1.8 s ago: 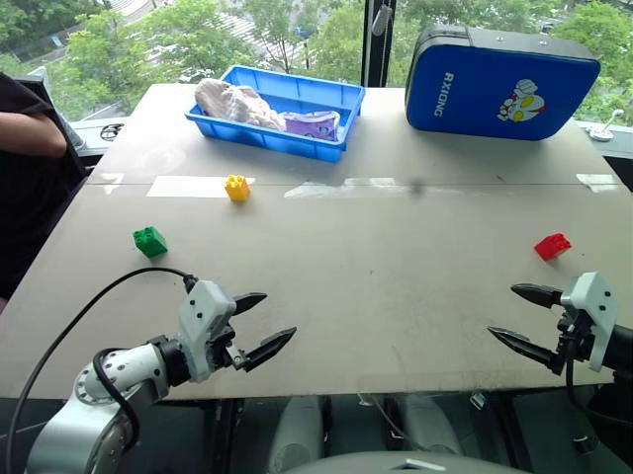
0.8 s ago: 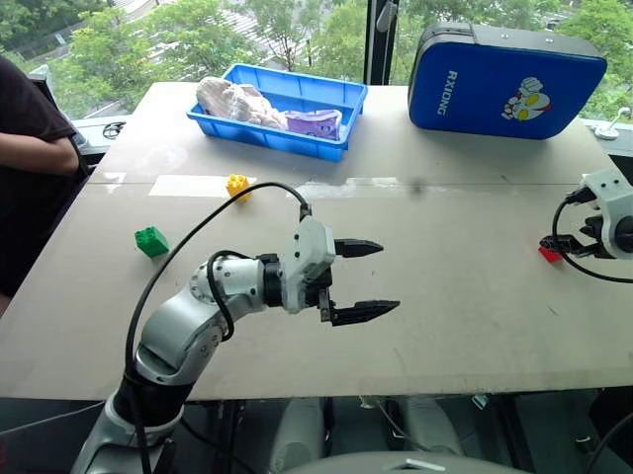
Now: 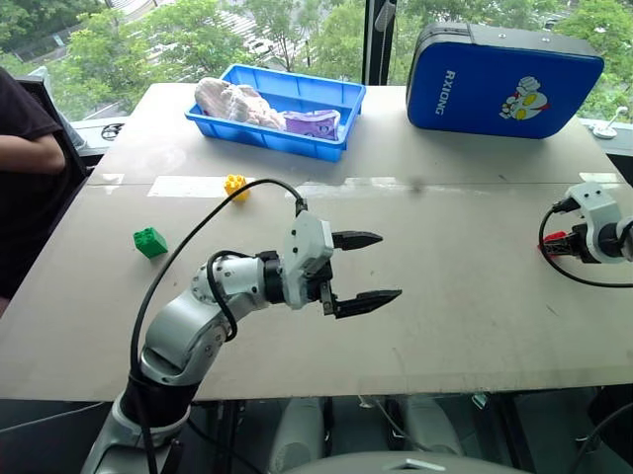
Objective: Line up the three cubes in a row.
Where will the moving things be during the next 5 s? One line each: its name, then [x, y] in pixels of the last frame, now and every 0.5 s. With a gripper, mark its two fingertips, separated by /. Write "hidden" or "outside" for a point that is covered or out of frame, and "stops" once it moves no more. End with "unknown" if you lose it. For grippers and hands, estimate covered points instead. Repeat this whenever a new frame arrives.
red toy block: [554, 244] [402, 229] [388, 241] [383, 246] [384, 246] [386, 246] [386, 246] [389, 246] stops
green toy block: [150, 242] [136, 249] [139, 248] [139, 248] [141, 247] [142, 247] [142, 245] [193, 225] [283, 229] [328, 246] [332, 244]
yellow toy block: [237, 188] [225, 192] [227, 191] [228, 191] [229, 190] [230, 190] [230, 190] [233, 188] stops
left gripper: [383, 238]/[403, 291] [313, 263]/[336, 305] [287, 270]/[313, 311] [276, 273]/[304, 312] [203, 250]/[243, 272] [90, 214]/[147, 213] [115, 235]/[151, 232] [184, 224]/[210, 225] [283, 225]/[298, 238] [331, 239]/[339, 260] [334, 237]/[343, 258]
right gripper: [552, 237]/[539, 247] [404, 223]/[396, 240] [391, 234]/[385, 253] [386, 234]/[383, 264] [388, 216]/[382, 261] [392, 206]/[379, 263] [396, 204]/[383, 263] [402, 211]/[387, 267] [424, 239]/[404, 290] [446, 263]/[423, 313] [451, 264]/[427, 313]

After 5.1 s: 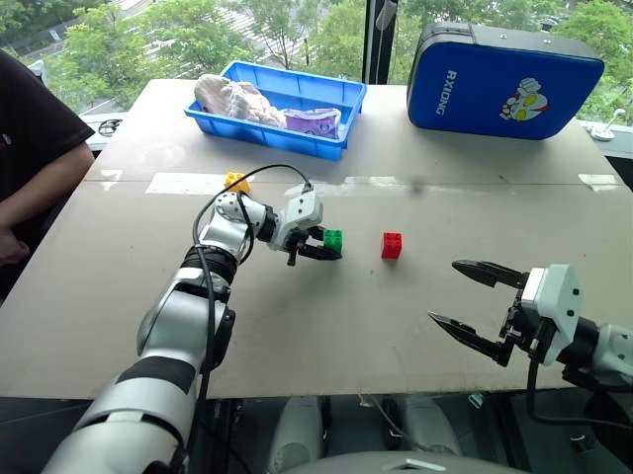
yellow toy block: [235, 187] [235, 187] [239, 186] [239, 186] [239, 186] [264, 215] [282, 236] [286, 240] stops
left gripper: [334, 236]/[343, 257] [317, 217]/[327, 243] [277, 181]/[299, 204] [228, 185]/[257, 184] [228, 185]/[251, 184] [263, 209]/[275, 221] [285, 228]/[290, 246] [289, 230]/[294, 250] stops
right gripper: [452, 264]/[427, 312] [452, 263]/[427, 311] [447, 259]/[422, 307] [437, 249]/[413, 297] [442, 231]/[413, 277] [443, 239]/[415, 285] [447, 248]/[420, 296] [452, 252]/[425, 301] stops

